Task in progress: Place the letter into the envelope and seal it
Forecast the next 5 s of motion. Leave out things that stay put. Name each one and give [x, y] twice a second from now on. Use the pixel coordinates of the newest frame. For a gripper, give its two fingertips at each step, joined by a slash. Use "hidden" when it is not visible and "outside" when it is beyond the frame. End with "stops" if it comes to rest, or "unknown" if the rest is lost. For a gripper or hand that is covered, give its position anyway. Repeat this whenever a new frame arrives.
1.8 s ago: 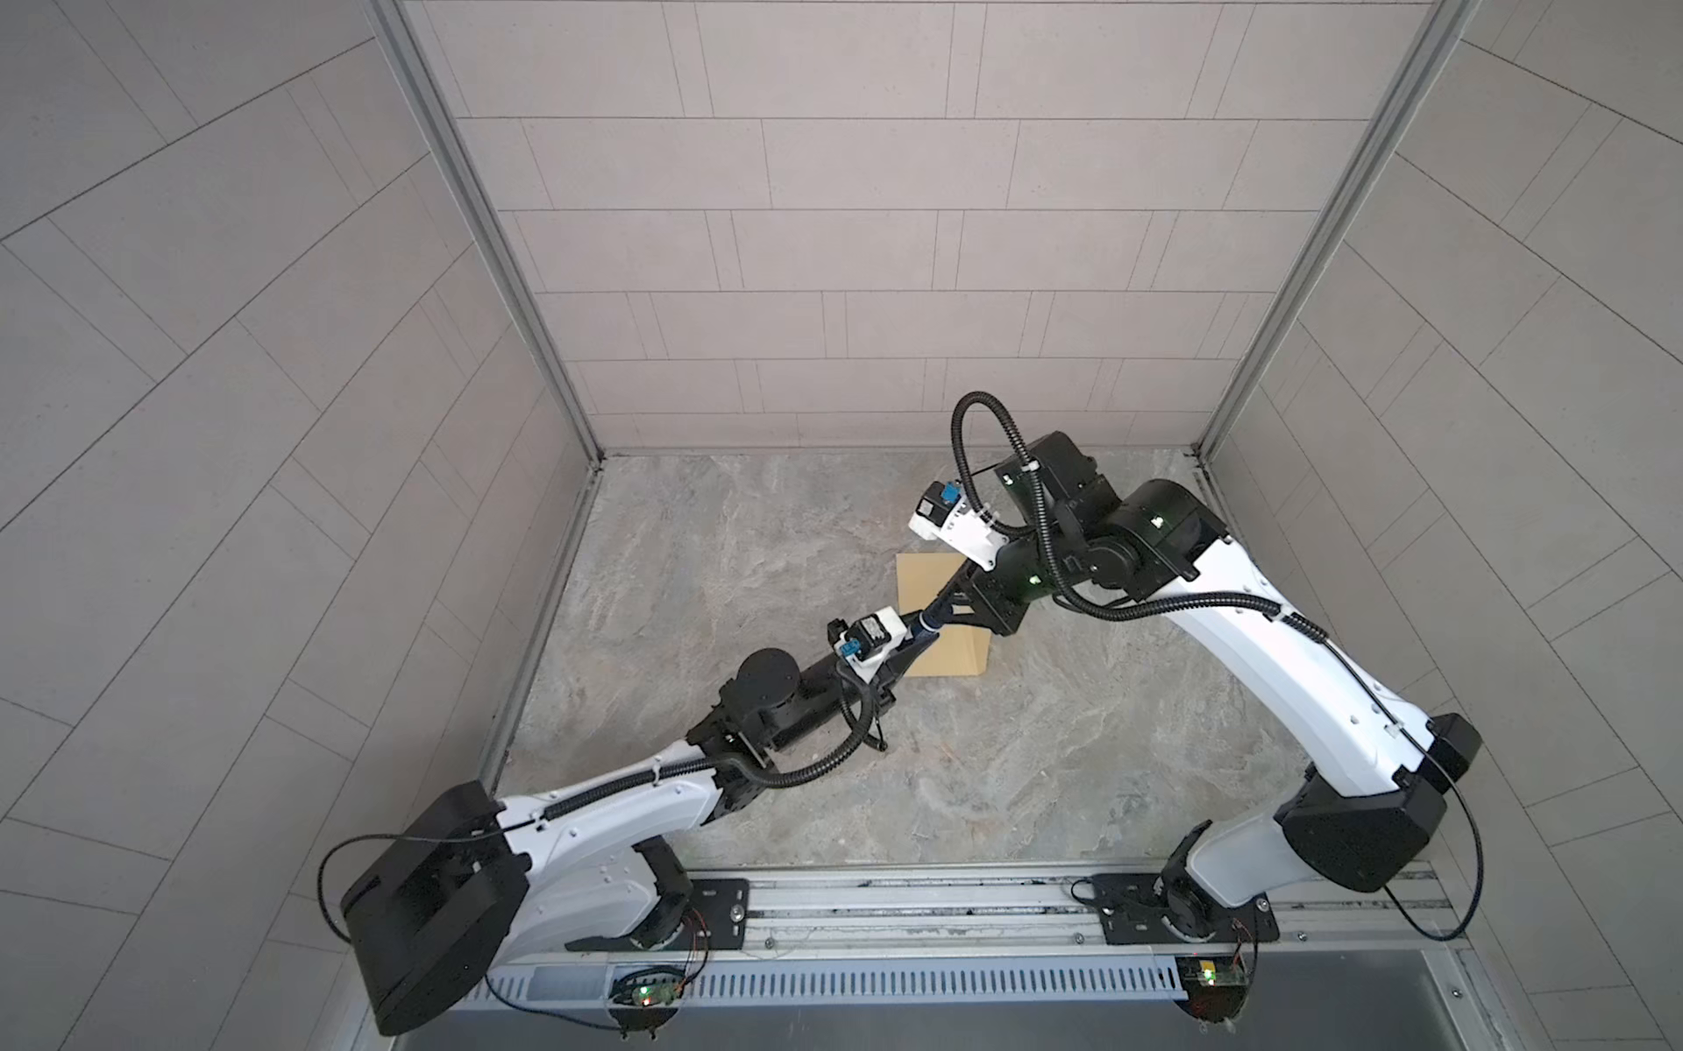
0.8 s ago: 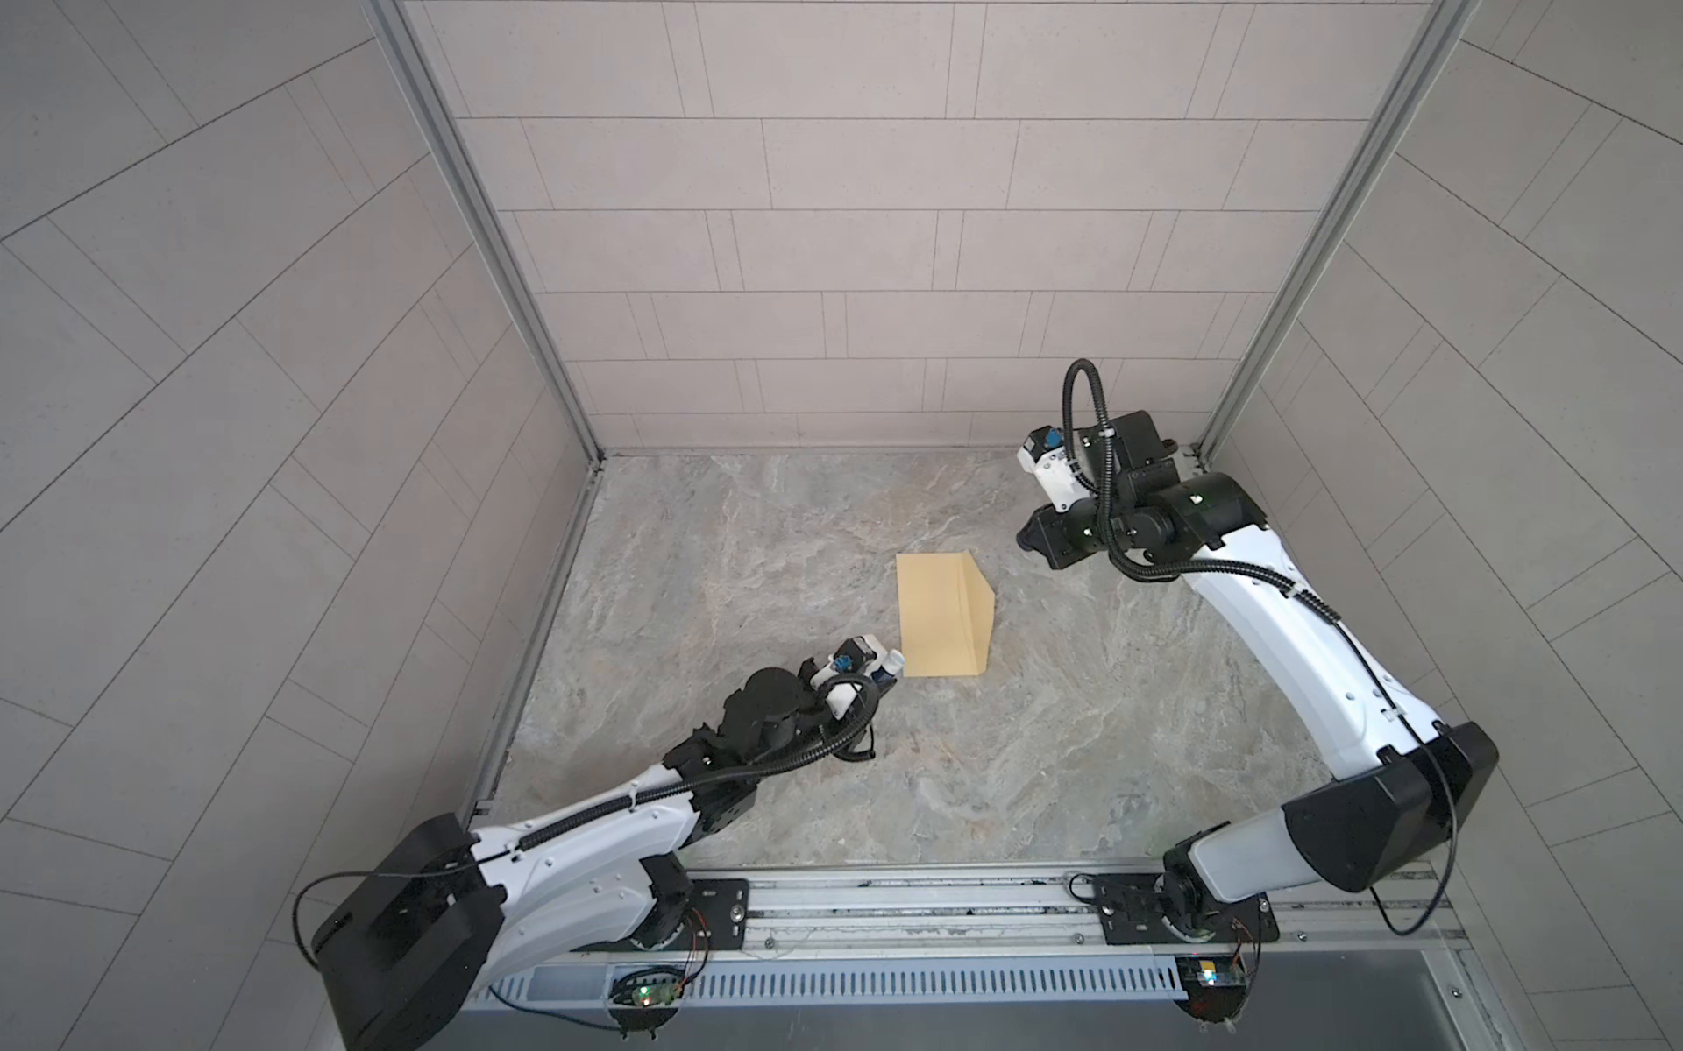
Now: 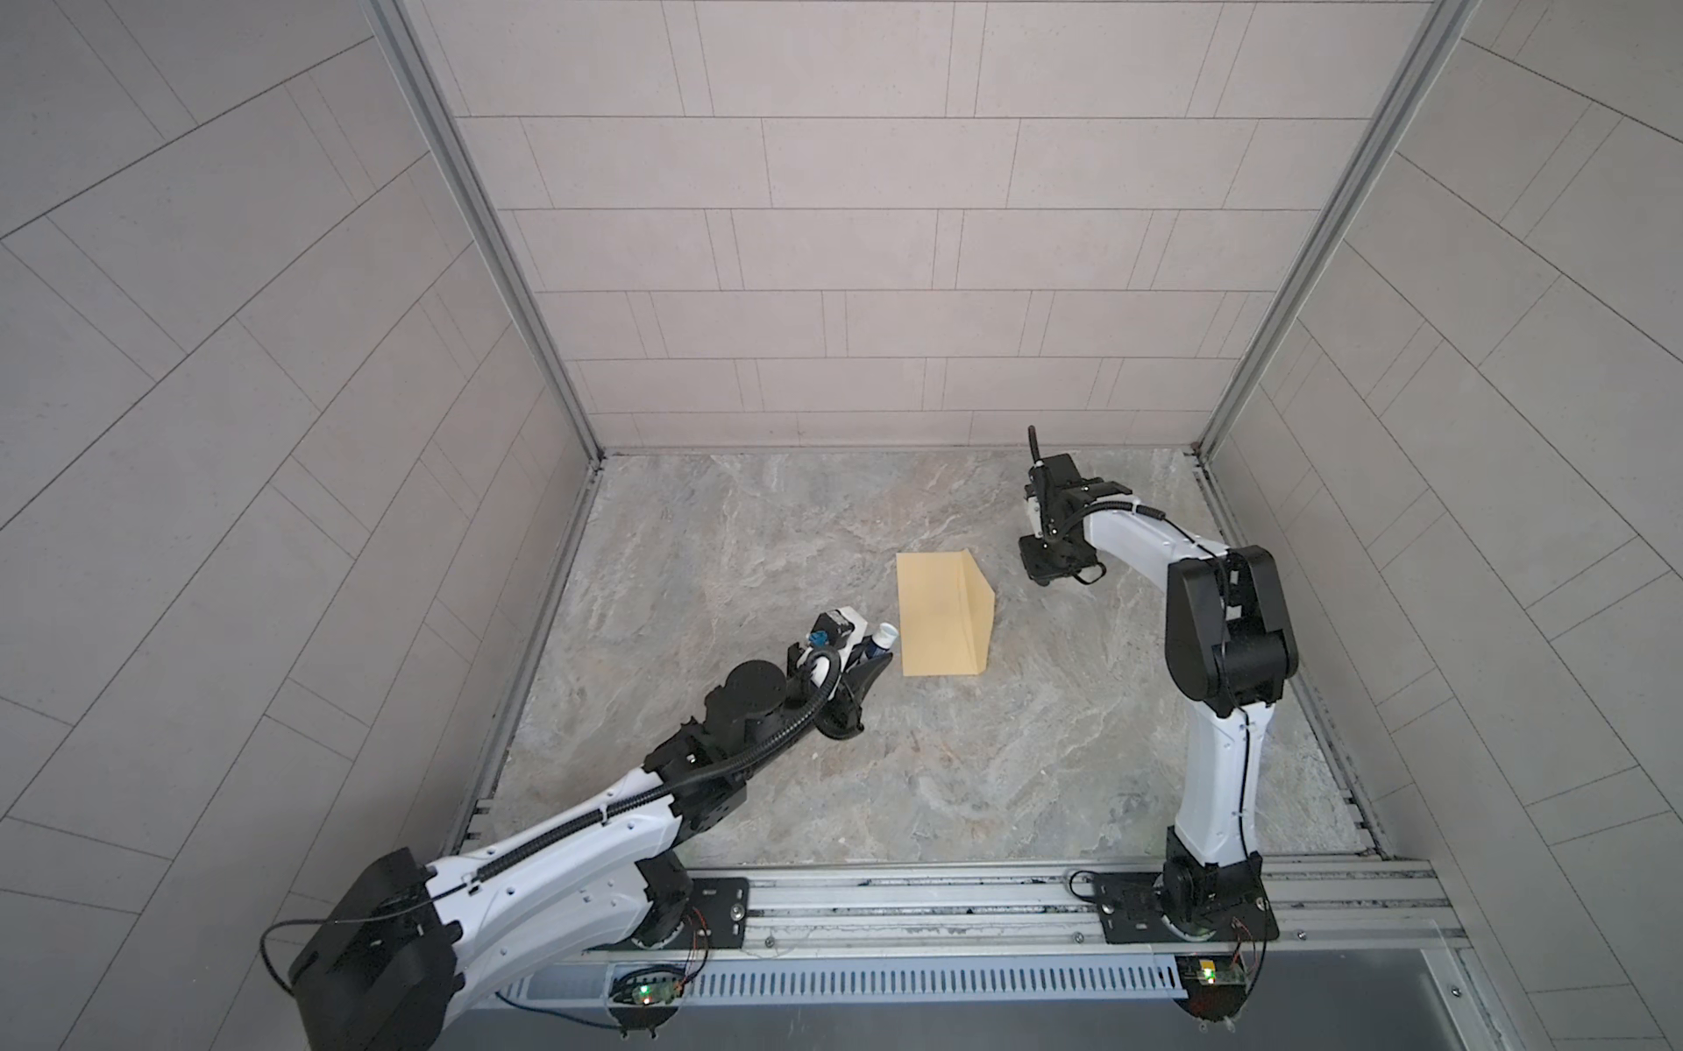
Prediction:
glue stick: [873, 657] [867, 654] [862, 647] [845, 613] [838, 593] [845, 590] [852, 587] [857, 589] stops
left gripper: [868, 646]/[889, 657] [862, 644]/[883, 654] [856, 636]/[877, 646] [836, 602]/[860, 606] [827, 580]/[851, 580] [833, 577]/[857, 576] [839, 574]/[863, 572] [843, 574]/[867, 578] [846, 577]/[871, 591] [848, 580]/[874, 604] [847, 583]/[876, 610]
right gripper: [1034, 578]/[1044, 568] [1036, 586]/[1049, 574] [1036, 584]/[1047, 563] [1038, 566]/[1044, 537] [1001, 577]/[1050, 556] [943, 598]/[978, 575] [886, 619]/[905, 594] [865, 630]/[877, 604] stops

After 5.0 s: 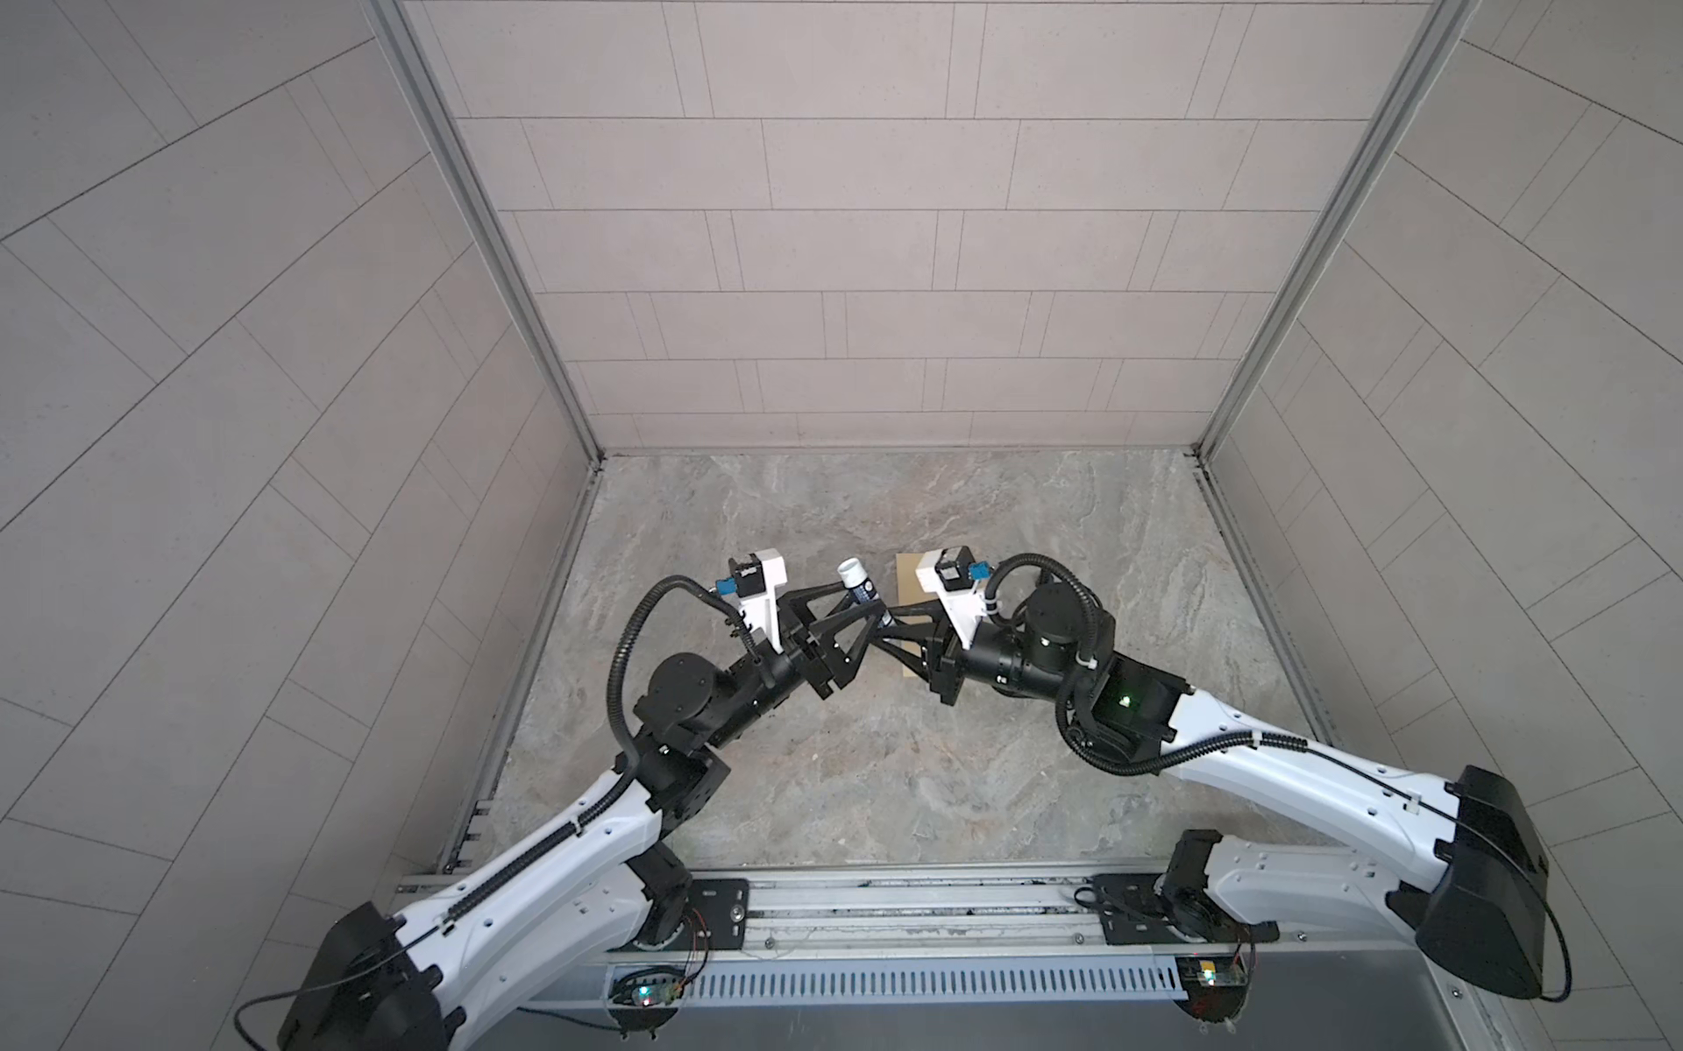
glue stick: [865, 596] [857, 602] [853, 604] [832, 591] [813, 580] [813, 578] [813, 578] [814, 575] [817, 569] stops
left gripper: [847, 583]/[876, 610] [841, 591]/[870, 607] [843, 596]/[866, 599] [824, 583]/[841, 583] [804, 570]/[820, 572] [802, 568]/[818, 570] [802, 568]/[818, 570] [803, 565]/[819, 568] [807, 558]/[822, 561] [816, 560]/[834, 562] [817, 560]/[836, 562]
right gripper: [870, 636]/[881, 615] [865, 641]/[876, 620] [861, 647]/[877, 617] [856, 652]/[884, 605] [843, 648]/[888, 595] [824, 630]/[863, 590] [822, 613]/[848, 590] [824, 604]/[842, 588] [828, 598]/[844, 580] stops

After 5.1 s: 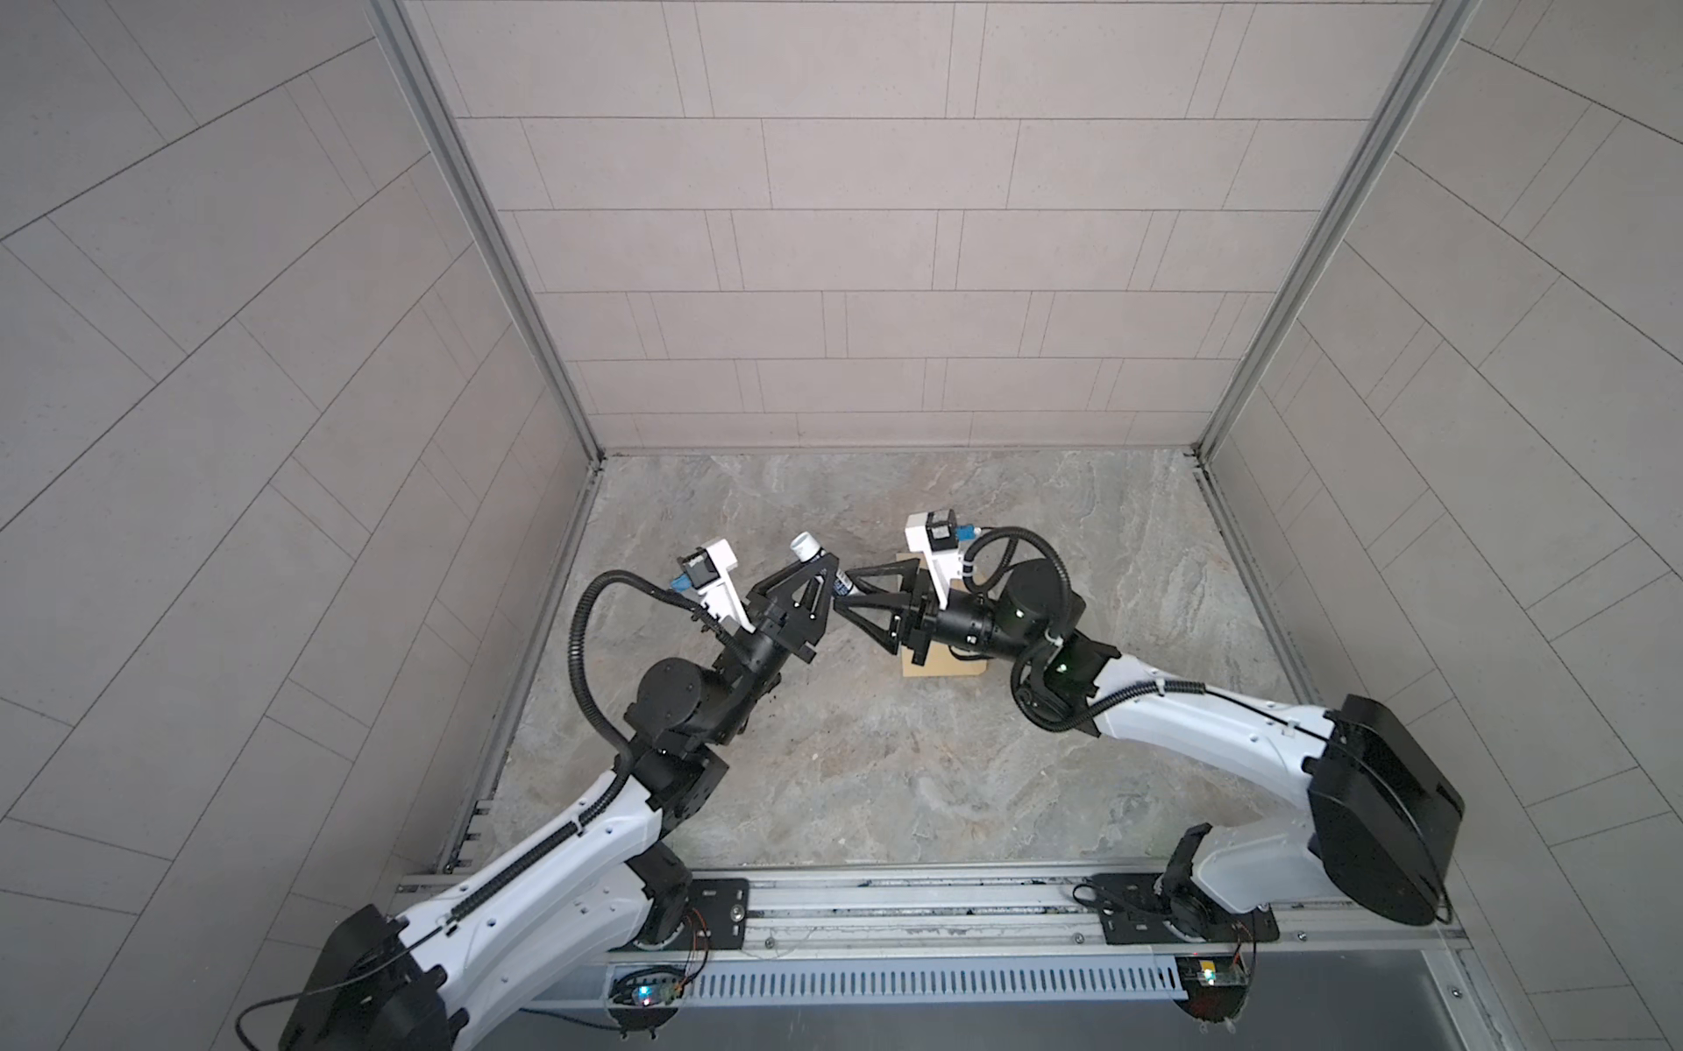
right gripper: [834, 604]/[849, 570] [822, 645]/[864, 591] [820, 629]/[859, 590] [823, 612]/[853, 585] [829, 607]/[850, 588] [834, 604]/[852, 586] [839, 608]/[855, 583] [831, 620]/[855, 583] [825, 629]/[858, 590] [828, 619]/[857, 591] [831, 613]/[855, 590]

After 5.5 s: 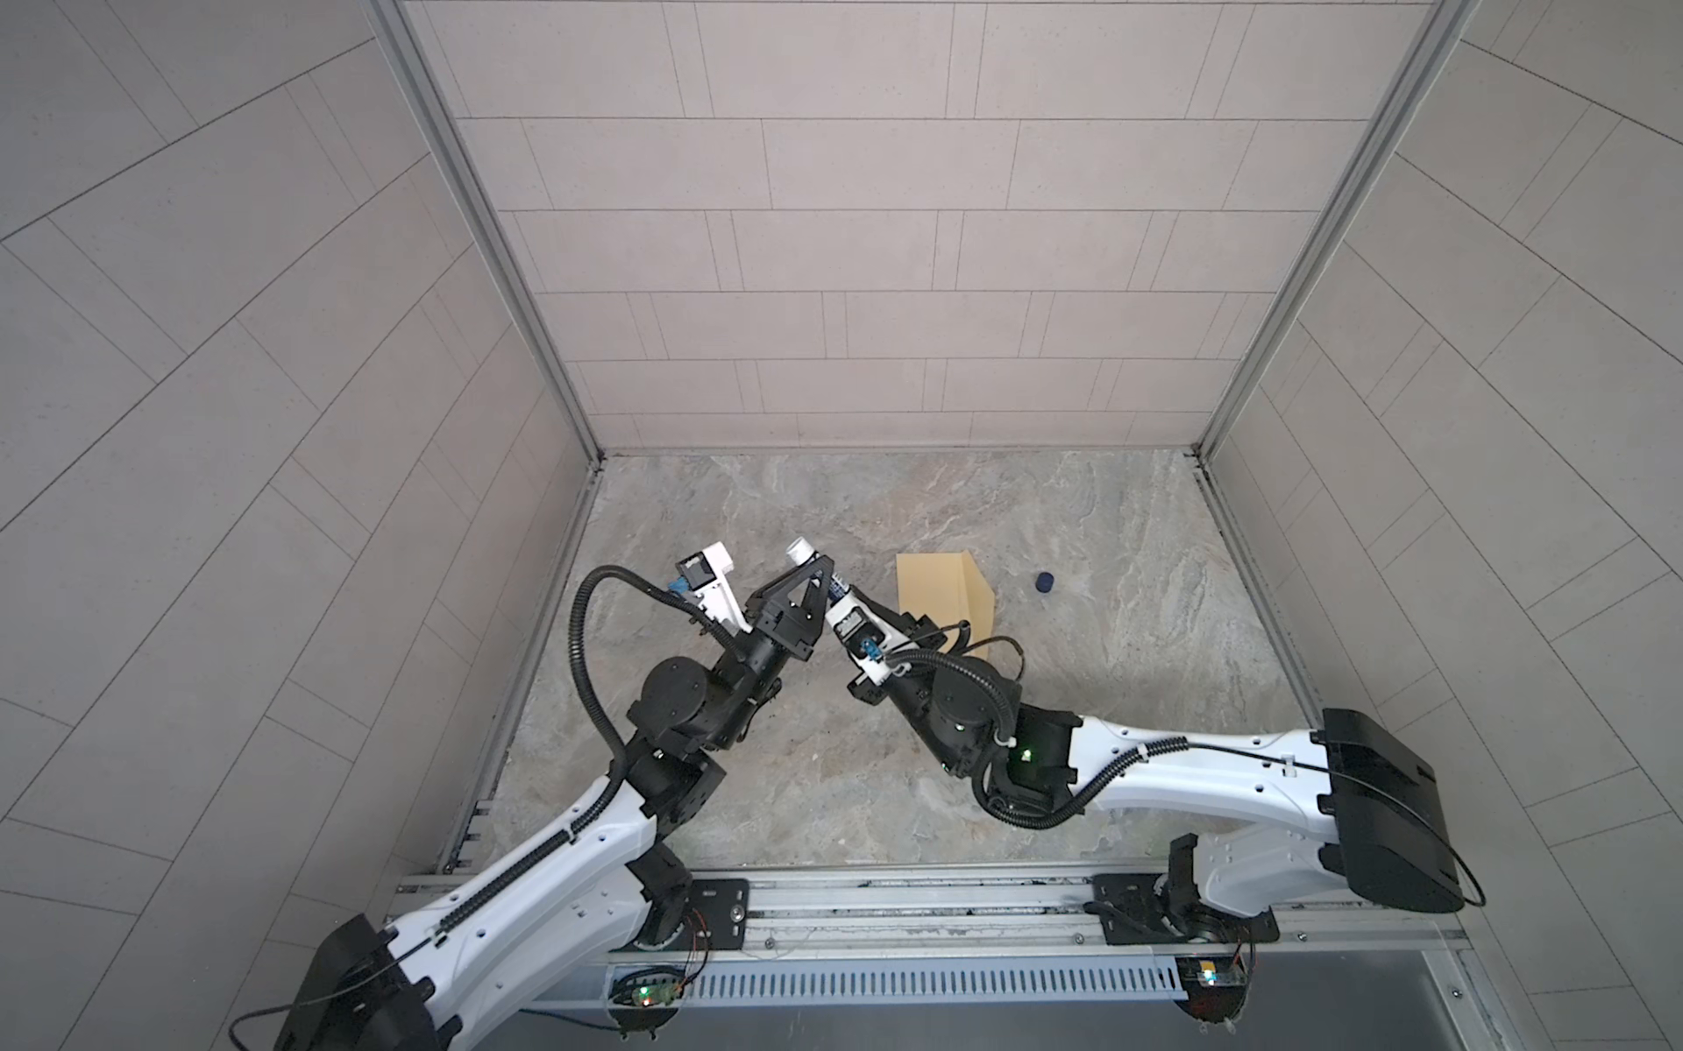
right gripper: [834, 607]/[852, 589] [844, 602]/[858, 584] [859, 601]/[868, 576] [855, 602]/[867, 573] [850, 610]/[870, 579] [844, 617]/[873, 586] [848, 609]/[871, 586] [852, 603]/[869, 582] [853, 607]/[870, 579] [849, 636]/[882, 583] [858, 624]/[895, 581]

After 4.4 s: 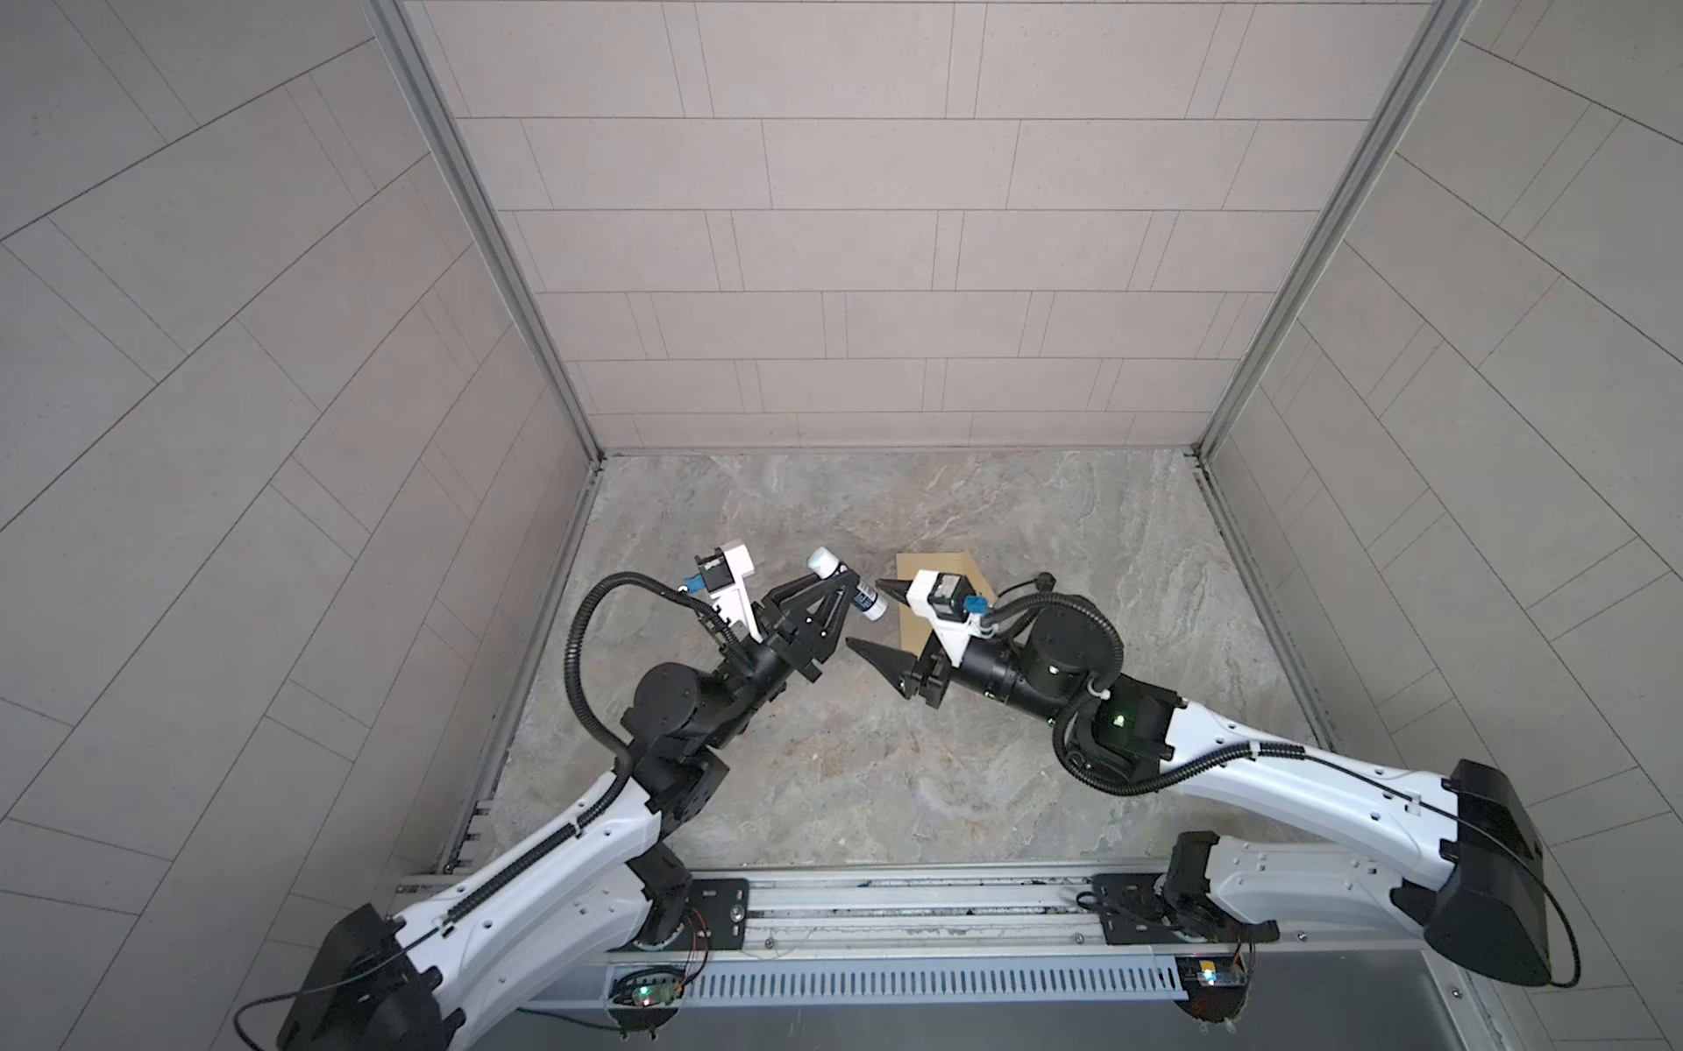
right gripper: [847, 638]/[878, 583] [857, 625]/[897, 581] [859, 619]/[890, 583] [861, 612]/[884, 584] [862, 604]/[877, 583] [857, 591]/[870, 570] [852, 633]/[886, 578] [843, 634]/[881, 590] [850, 616]/[880, 586] stops

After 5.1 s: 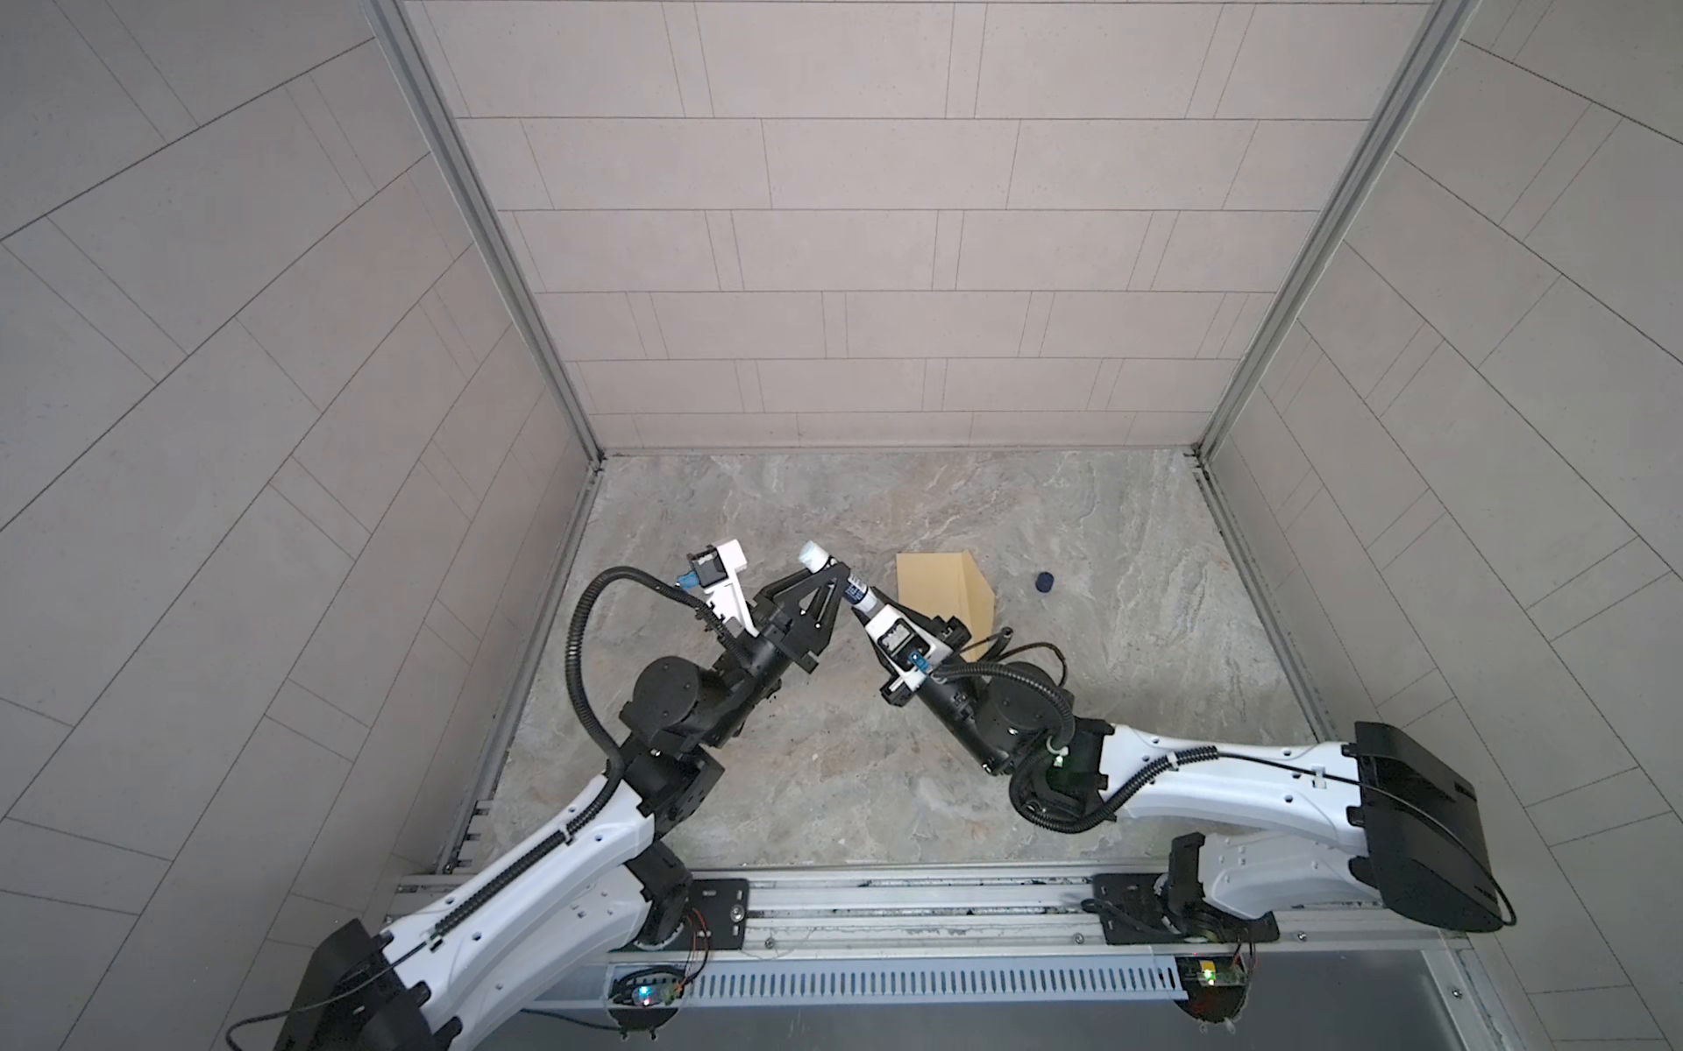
right gripper: [855, 610]/[873, 589] [869, 592]/[887, 569] [883, 575]/[901, 550] [918, 567]/[927, 540] [968, 565]/[963, 542] [960, 551]/[969, 542] [978, 570]/[988, 564] [998, 589]/[1006, 581] [1001, 646]/[1009, 638] [1001, 645]/[1009, 637] [1014, 603]/[1023, 594]

